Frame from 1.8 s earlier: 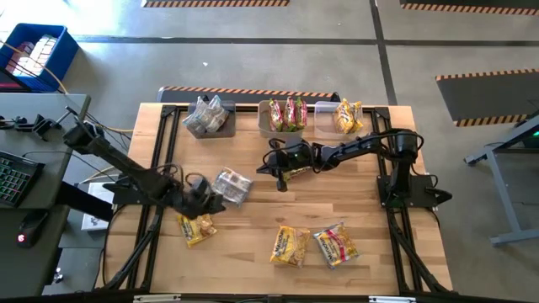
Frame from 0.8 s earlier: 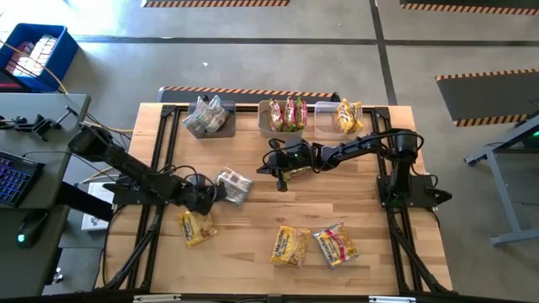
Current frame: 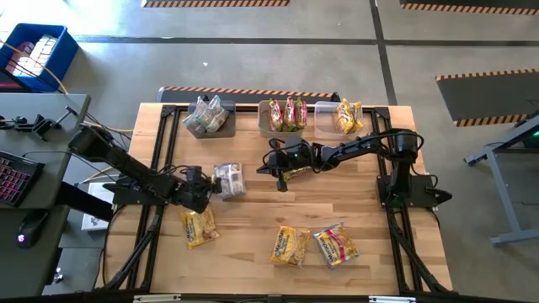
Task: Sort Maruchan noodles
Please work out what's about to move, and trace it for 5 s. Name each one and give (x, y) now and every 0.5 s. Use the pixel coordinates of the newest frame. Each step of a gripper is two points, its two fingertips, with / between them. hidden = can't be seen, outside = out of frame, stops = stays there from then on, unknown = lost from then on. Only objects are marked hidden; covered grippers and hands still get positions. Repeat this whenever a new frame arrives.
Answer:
silver-blue noodle packet: (229, 180) (237, 183) (243, 185) (247, 183) (248, 179) (247, 179) (247, 179) (247, 179) (246, 181) (245, 184) (235, 163)
robot's left gripper: (220, 180)/(221, 180) (231, 179)/(231, 179) (243, 184)/(243, 184) (246, 174)/(246, 174) (248, 170)/(248, 170) (244, 173)/(245, 177) (242, 173)/(244, 181) (246, 166)/(248, 177) (249, 170)/(251, 179) (247, 180)/(248, 186) (238, 180)/(238, 180)
robot's right gripper: (257, 172)/(257, 172) (258, 174)/(258, 167) (260, 180)/(257, 168) (263, 189)/(257, 178) (258, 181)/(256, 176) (257, 178)/(257, 177) (257, 179)/(256, 178) (257, 178)/(256, 177) (257, 179)/(257, 178) (257, 181)/(257, 180) (255, 173)/(254, 168)

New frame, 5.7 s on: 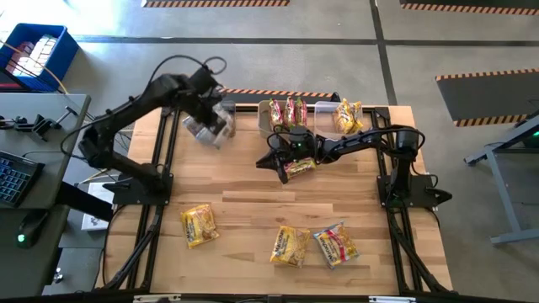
silver-blue noodle packet: (220, 125) (220, 123) (220, 120) (220, 118) (221, 118) (222, 119) (223, 119) (225, 117) (226, 117) (227, 118) (230, 118)
robot's left gripper: (216, 125)/(216, 125) (211, 110)/(211, 110) (217, 109)/(217, 109) (221, 110)/(221, 110) (225, 108)/(225, 108) (229, 113)/(229, 113) (223, 111)/(227, 115) (200, 111)/(207, 119) (203, 118)/(206, 122) (215, 127)/(215, 127) (224, 124)/(224, 124)

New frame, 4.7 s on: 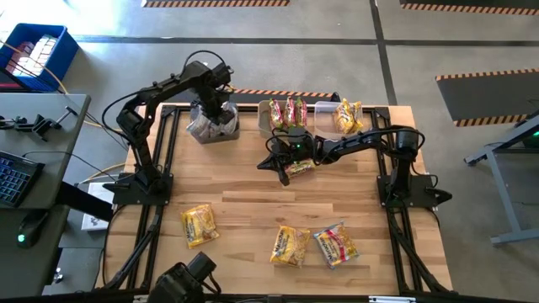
robot's left gripper: (218, 125)/(218, 125) (225, 125)/(226, 126) (207, 123)/(208, 124) (217, 156)/(217, 156) (223, 144)/(223, 144) (217, 135)/(217, 135) (216, 132)/(216, 132) (217, 131)/(217, 131) (226, 143)/(226, 143) (237, 161)/(237, 161) (240, 173)/(240, 173)

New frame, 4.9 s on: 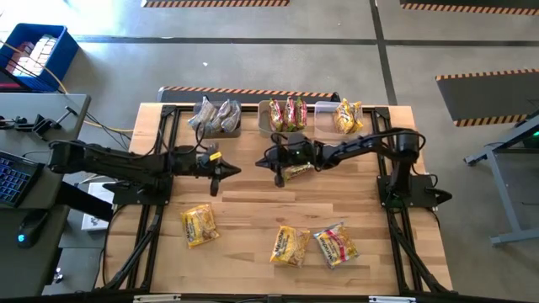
yellow noodle packet: (200, 226) (200, 226) (200, 226) (200, 226) (200, 226) (200, 223) (204, 208) (205, 204) (220, 195) (239, 185) (254, 174)
robot's left gripper: (241, 171)/(241, 171) (243, 175)/(243, 175) (246, 189)/(246, 189) (225, 199)/(224, 204) (181, 229)/(181, 232) (198, 246)/(198, 246) (241, 202)/(241, 202) (229, 196)/(229, 202) (227, 200)/(226, 208) (240, 196)/(240, 196) (266, 156)/(266, 156)
robot's right gripper: (255, 165)/(255, 165) (268, 161)/(268, 161) (254, 185)/(254, 185) (252, 194)/(252, 194) (254, 195)/(254, 195) (254, 193)/(254, 193) (258, 190)/(258, 190) (263, 193)/(263, 193) (264, 193)/(264, 193) (270, 187)/(270, 187) (273, 182)/(273, 180)

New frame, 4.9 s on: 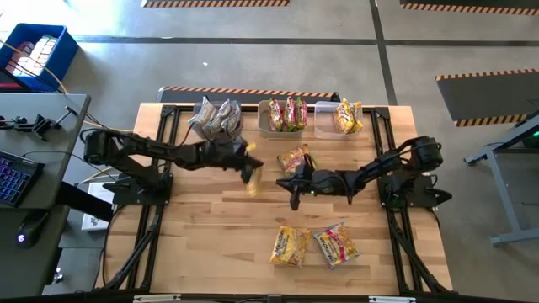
yellow noodle packet: (253, 177) (257, 162) (260, 147) (262, 139) (263, 133) (265, 128) (275, 122) (308, 108) (336, 113) (335, 117) (337, 118)
robot's left gripper: (263, 165)/(263, 165) (263, 140)/(263, 140) (266, 139)/(266, 139) (268, 142)/(268, 142) (269, 137)/(269, 137) (269, 138)/(269, 138) (252, 129)/(253, 131) (239, 146)/(239, 146) (240, 152)/(240, 152) stops
robot's right gripper: (276, 183)/(276, 182) (263, 167)/(273, 157) (259, 156)/(271, 148) (262, 150)/(274, 142) (259, 147)/(272, 137) (264, 143)/(269, 138) (274, 134)/(277, 130) (312, 116)/(315, 114) (337, 119)/(341, 118) (337, 123)/(341, 123) (337, 121)/(344, 119)

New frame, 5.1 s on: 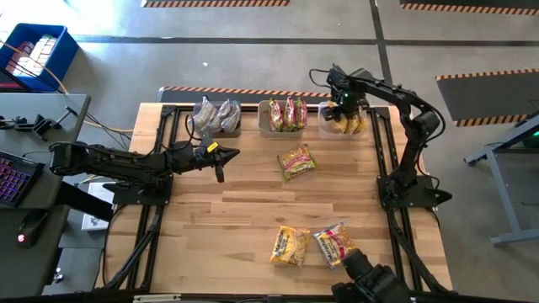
green and pink noodle packet: (296, 162) (296, 162) (296, 162) (296, 162) (296, 162) (296, 162) (294, 162) (286, 166) (283, 172) (282, 178) (282, 178)
robot's left gripper: (240, 151)/(240, 151) (240, 152)/(240, 152) (240, 152)/(240, 152) (241, 154)/(241, 154) (242, 157)/(242, 157) (251, 171)/(251, 171) (261, 178)/(262, 183) (264, 174)/(265, 180) (270, 161)/(270, 163) (267, 171)/(267, 171) (263, 187)/(263, 193)
robot's right gripper: (336, 121)/(344, 119) (342, 109)/(351, 106) (347, 111)/(355, 108) (350, 95)/(356, 91) (331, 115)/(331, 114) (310, 151)/(310, 151) (306, 159)/(306, 159) (296, 165)/(296, 165) (293, 174)/(293, 174) stops

